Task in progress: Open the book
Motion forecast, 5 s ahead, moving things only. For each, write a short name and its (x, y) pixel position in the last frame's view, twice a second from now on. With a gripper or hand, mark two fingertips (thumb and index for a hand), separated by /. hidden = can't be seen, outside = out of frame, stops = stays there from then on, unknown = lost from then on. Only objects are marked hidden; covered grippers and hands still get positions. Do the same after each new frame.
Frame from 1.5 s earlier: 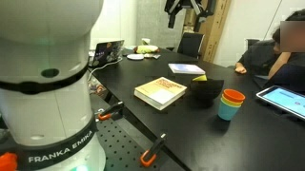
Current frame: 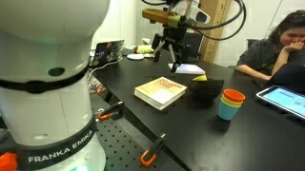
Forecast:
thick yellow-covered book: (160, 93) (160, 93) (160, 93) (160, 93) (160, 93) (160, 93) (159, 92) (159, 90) (158, 86) (155, 83) (153, 84)
human hand on the left: (272, 77)/(275, 80) (272, 77)/(275, 80) (272, 77)/(275, 80) (272, 77)/(275, 80) (272, 77)/(275, 80) (272, 77)/(275, 80) (272, 77)/(275, 80) (271, 74)/(274, 78) (270, 70)/(272, 74) (234, 67)/(228, 67) (232, 67)/(227, 67)
human hand on the right: (292, 45)/(285, 48) (291, 45)/(285, 48) (291, 46)/(285, 48) (291, 46)/(285, 48) (292, 46)/(286, 48) (292, 45)/(286, 47) (285, 41)/(281, 40) outside outside outside outside
gripper: (173, 72)/(157, 63) (174, 93)/(159, 84) (173, 100)/(161, 90) (173, 103)/(161, 92) (170, 101)/(158, 91) (171, 98)/(158, 89) (171, 91)/(158, 83) (165, 81)/(154, 71) (160, 74)/(148, 65) (147, 65)/(135, 57) (131, 66)/(120, 57)

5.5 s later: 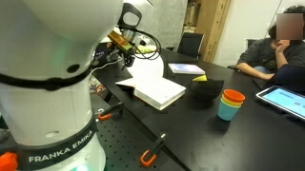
thick yellow-covered book: (153, 84) (154, 84) (154, 88) stops
human hand on the right: (284, 42)/(279, 42) (283, 44)/(280, 40) (289, 47)/(282, 49) (290, 46)/(284, 48) (291, 46)/(285, 47) (290, 45)/(284, 46) (289, 44)/(283, 46) stops
gripper: (122, 70)/(112, 60) (127, 74)/(115, 66) (148, 76)/(134, 71) (162, 76)/(148, 71) (170, 89)/(157, 80) (168, 96)/(158, 83) (164, 102)/(154, 89) (162, 105)/(151, 92) (161, 105)/(150, 92) (160, 102)/(150, 90) (162, 98)/(150, 87)

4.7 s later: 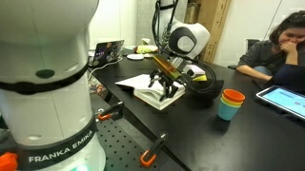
thick yellow-covered book: (154, 90) (154, 89) (154, 89) (154, 89) (154, 87) (154, 85) stops
gripper: (160, 100)/(150, 88) (163, 94)/(150, 83) (159, 92)/(147, 82) (156, 89)/(145, 80) (151, 84)/(147, 81) (143, 79)/(140, 78) (135, 73)/(132, 72) (133, 72)/(128, 72) (133, 68)/(120, 66) (139, 68)/(126, 66) (134, 75)/(122, 72)

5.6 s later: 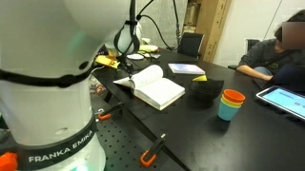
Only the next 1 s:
gripper: (130, 77)/(118, 73) (125, 80)/(115, 75) (113, 84)/(102, 78)

